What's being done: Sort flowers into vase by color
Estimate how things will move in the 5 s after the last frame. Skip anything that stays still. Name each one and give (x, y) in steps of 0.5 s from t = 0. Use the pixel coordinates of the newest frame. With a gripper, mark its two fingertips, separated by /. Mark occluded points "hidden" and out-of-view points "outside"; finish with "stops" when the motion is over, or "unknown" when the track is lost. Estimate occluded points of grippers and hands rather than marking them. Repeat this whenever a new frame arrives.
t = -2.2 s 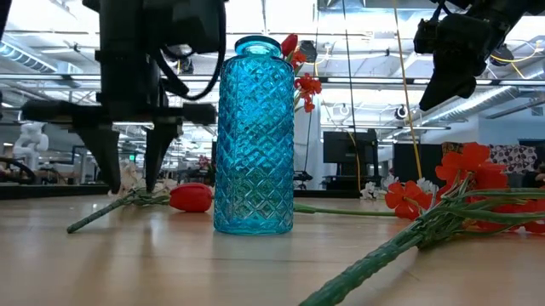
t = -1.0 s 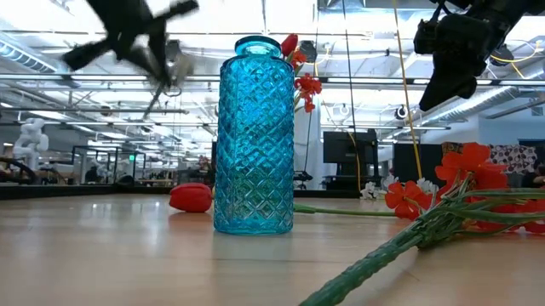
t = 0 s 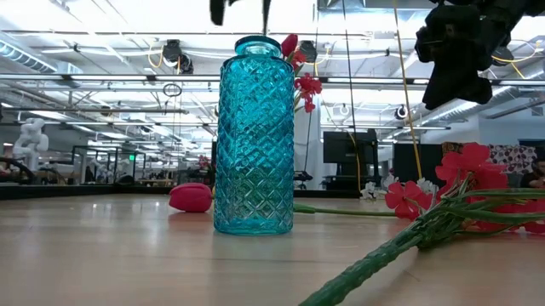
cream flower bunch: (267, 9) hidden hidden hidden (265, 9) (261, 19) (258, 37) (258, 61) (258, 69) stops
robot's left gripper: outside outside outside outside outside outside (289, 2)/outside (265, 21)/outside (195, 45)/(192, 20) (152, 100)/(153, 95) (148, 119)/(148, 112)
robot's right gripper: (424, 104)/(427, 109) (424, 105)/(427, 110) (426, 109)/(429, 113) (439, 106)/(442, 111) (447, 101)/(449, 107) (445, 101)/(447, 107) (443, 102)/(445, 107) (436, 103)/(439, 108) (428, 104)/(432, 108) (493, 123)/(493, 123) outside

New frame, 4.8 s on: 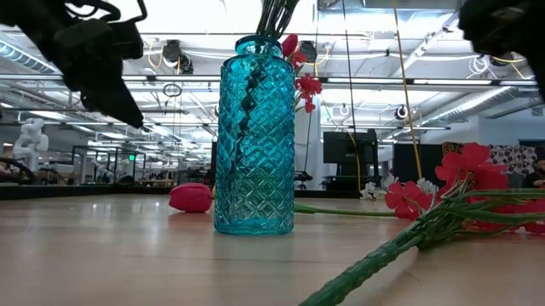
yellow flower with leafy stem: hidden hidden hidden hidden (478, 9) hidden hidden hidden hidden (245, 9) (252, 14)
robot's left gripper: (142, 125)/(142, 119) (152, 113)/(153, 104) (156, 104)/(160, 91) (154, 104)/(157, 92) (145, 113)/(146, 102) stops

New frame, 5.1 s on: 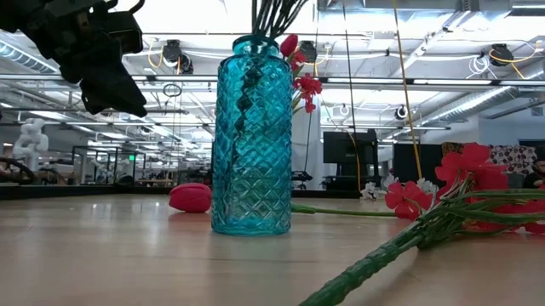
yellow flower with leafy stem: (254, 15) (250, 21) (242, 24) (237, 26) stops
white flower bunch: (409, 190) (409, 190) (409, 190) (409, 190) (409, 190) (409, 190) (409, 190) (407, 190) (399, 190) (392, 157) (388, 76)
robot's left gripper: (145, 114)/(144, 104) (145, 113)/(144, 104) (146, 113)/(145, 104) (146, 113)/(145, 104) (146, 113)/(145, 104) (152, 113)/(153, 105) (163, 101)/(165, 91) (165, 99)/(168, 90) (165, 100)/(168, 90) (161, 105)/(165, 96) (152, 116)/(155, 108)
robot's right gripper: outside outside outside outside (312, 4)/(312, 4) (396, 105)/(397, 105) (423, 173)/(435, 172) (412, 199)/(436, 200) (405, 214)/(428, 215) (412, 212)/(413, 212) (389, 96)/(389, 96)

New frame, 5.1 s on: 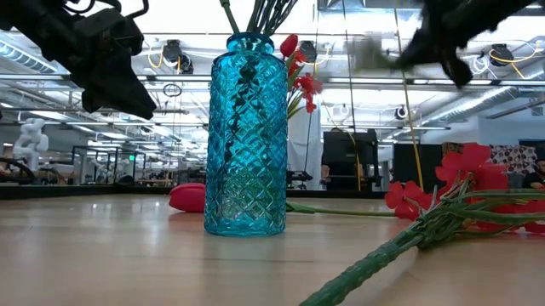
blue glass vase: (247, 135) (247, 135) (247, 135) (247, 135) (247, 135) (247, 135) (250, 136) (273, 136) (281, 133) stops
cream flower bunch: (250, 68) (250, 68) (250, 68) (250, 68) (250, 68) (250, 68) (253, 69) (274, 82) stops
yellow flower with leafy stem: (234, 27) (234, 27) (234, 27) (234, 27) (234, 27) (234, 27) (238, 27) (264, 30) (272, 33) stops
white flower bunch: (387, 59) hidden hidden hidden hidden (267, 10) (266, 16) (283, 24) (286, 36) (281, 43) (281, 47)
robot's left gripper: (152, 116)/(155, 108) (152, 115)/(154, 109) (150, 116)/(151, 109) (144, 117)/(143, 108) (140, 117)/(139, 107) stops
robot's right gripper: (389, 65)/(389, 65) outside outside outside outside outside outside outside outside outside outside

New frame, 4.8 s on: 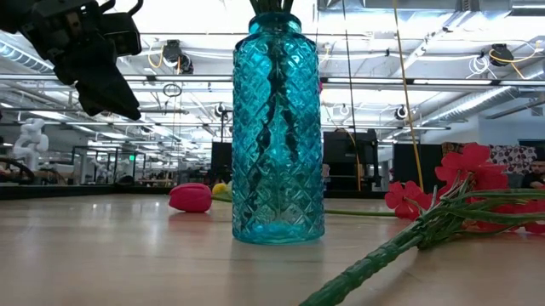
blue glass vase: (278, 131) (278, 131) (277, 131) (277, 131) (277, 131) (277, 131) (277, 131) (277, 131) (276, 131) (250, 134) (143, 151)
cream flower bunch: (275, 83) (277, 83) (276, 83) (276, 83) (276, 83) (276, 83) (276, 83) (276, 83) (276, 83) (290, 89) (252, 100)
yellow flower with leafy stem: (270, 34) (274, 34) (273, 34) (273, 34) (273, 34) (273, 34) (273, 34) (273, 34) (273, 34) (299, 48) (272, 57)
white flower bunch: (278, 46) (282, 49) (282, 51) (282, 51) (282, 51) (282, 51) (282, 51) (282, 51) (282, 51) (301, 63) (280, 77)
red flower bunch: (439, 221) (439, 221) (439, 221) (439, 221) (439, 221) (439, 221) (439, 221) (439, 221) (438, 222) (427, 222) (420, 223)
robot's right gripper: outside outside outside outside outside (475, 32)/(475, 32) (474, 150)/(474, 150) (443, 159)/(458, 163) (411, 172)/(469, 187) (432, 217)/(492, 229) outside

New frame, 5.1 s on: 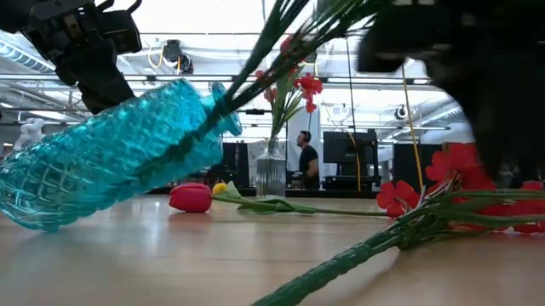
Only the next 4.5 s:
blue glass vase: (112, 156) (85, 158) (78, 181) (83, 184) (89, 186) stops
cream flower bunch: (237, 102) (215, 104) (227, 144) (246, 160) (266, 176) (285, 191) stops
yellow flower with leafy stem: (257, 56) (237, 56) (268, 89) (281, 124) (294, 160) (307, 195) stops
white flower bunch: (268, 78) (245, 76) (260, 119) (278, 142) (297, 164) (315, 187) stops
robot's left gripper: (140, 116)/(138, 107) (146, 111)/(144, 101) (145, 111)/(143, 101) (154, 110)/(155, 100) (167, 99)/(171, 87) (195, 95)/(201, 82) (234, 83)/(241, 69) (232, 91)/(252, 61) (204, 105)/(224, 73) (200, 129)/(228, 102)
robot's right gripper: (491, 178)/(515, 179) (395, 161)/(410, 163) (423, 125)/(433, 123) (430, 111)/(437, 109) (451, 123)/(458, 122) (444, 155)/(450, 156) stops

